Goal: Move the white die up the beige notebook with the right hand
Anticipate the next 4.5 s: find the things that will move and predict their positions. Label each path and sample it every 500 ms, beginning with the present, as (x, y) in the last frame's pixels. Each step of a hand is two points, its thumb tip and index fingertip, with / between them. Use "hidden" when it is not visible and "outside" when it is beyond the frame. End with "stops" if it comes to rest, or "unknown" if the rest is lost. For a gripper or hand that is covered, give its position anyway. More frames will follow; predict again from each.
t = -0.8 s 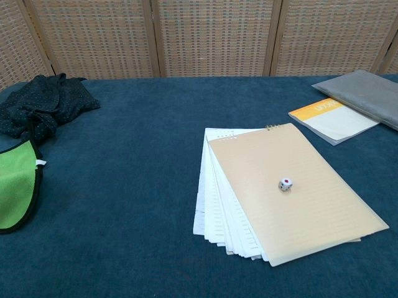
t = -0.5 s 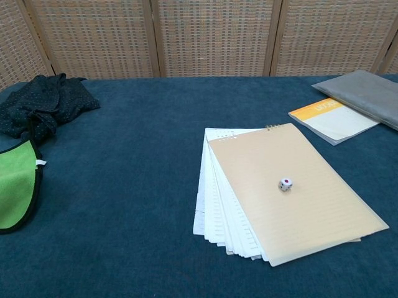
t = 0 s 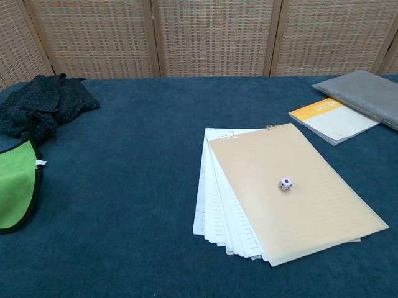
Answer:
white die: (285, 184) (285, 184) (285, 184) (285, 184) (285, 184) (285, 184) (283, 177) (283, 151) (277, 137) (266, 153)
right robot hand: outside (394, 143)/(369, 91) (312, 165)/(301, 136) (290, 184)/(284, 159) (289, 189)/(282, 168) (287, 190)/(282, 175) (283, 181)/(281, 171) (285, 149)/(280, 135) (303, 126)/(289, 96) (322, 140)/(302, 97)

